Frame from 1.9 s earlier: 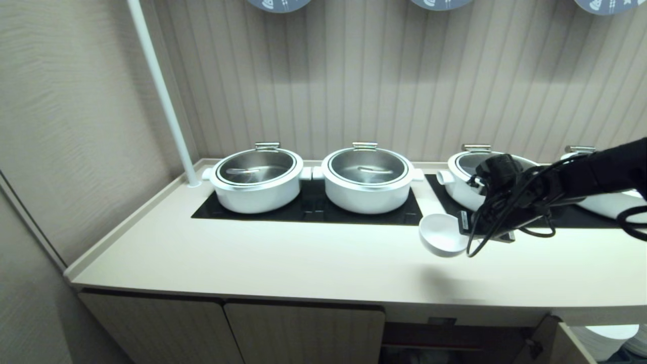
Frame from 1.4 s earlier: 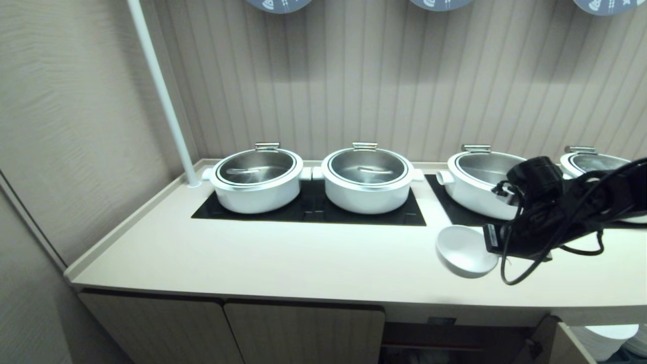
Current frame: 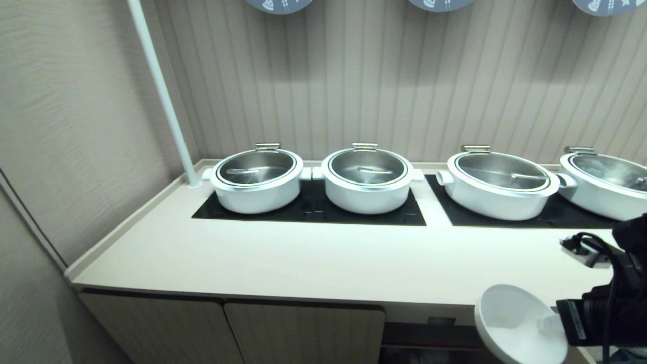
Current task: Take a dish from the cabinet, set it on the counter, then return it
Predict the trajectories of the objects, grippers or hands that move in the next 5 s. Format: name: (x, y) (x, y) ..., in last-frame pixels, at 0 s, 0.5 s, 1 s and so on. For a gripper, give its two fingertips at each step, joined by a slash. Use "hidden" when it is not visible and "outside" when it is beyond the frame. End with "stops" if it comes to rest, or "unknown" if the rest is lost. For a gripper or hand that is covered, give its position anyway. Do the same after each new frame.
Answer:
white bowl: (521, 328) (528, 347) (536, 363) (540, 363) hidden hidden hidden hidden hidden hidden hidden
robot's right gripper: (542, 324)/(545, 324) (550, 350)/(554, 350) outside outside outside outside stops

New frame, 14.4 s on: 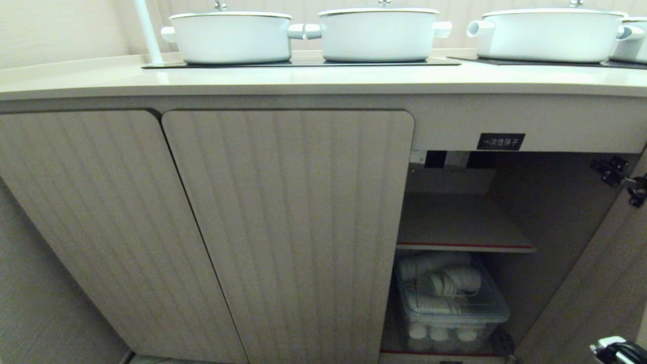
white bowl: hidden hidden hidden (497, 322) (481, 301) (466, 283) (458, 261) (460, 251) (464, 246) (463, 238) (460, 234)
robot's right gripper: outside outside (547, 356)/(551, 356) (519, 327)/(523, 329) (504, 315)/(508, 317) (490, 299)/(494, 301) (481, 275)/(484, 277) (483, 264)/(486, 266) (487, 262)/(490, 264) (484, 252)/(487, 254) (480, 247)/(483, 249)

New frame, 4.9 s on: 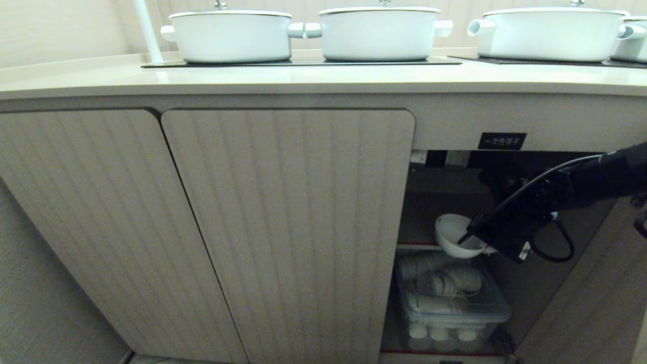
white bowl: (461, 236) (458, 230) (457, 227) (456, 225) (455, 223) (455, 222) (453, 220) (452, 218) stops
robot's right gripper: (481, 249)/(484, 251) (477, 242)/(481, 244) (477, 241)/(480, 243) (475, 236)/(478, 238) (475, 233)/(477, 235) (474, 234)/(477, 236) (472, 232)/(474, 234) stops

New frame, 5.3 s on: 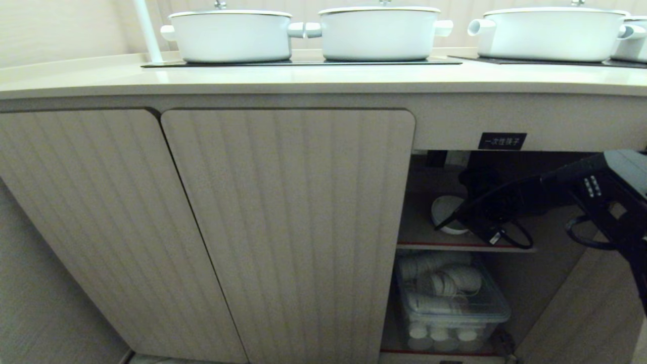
robot's right gripper: (469, 229)/(471, 231) (469, 229)/(471, 231) (469, 227)/(471, 229) (468, 223)/(471, 225) (468, 224)/(470, 226) (468, 226)/(470, 228) (468, 228)/(470, 230) (462, 222)/(475, 234) (458, 216)/(480, 238) (458, 215)/(486, 240) (458, 214)/(489, 240)

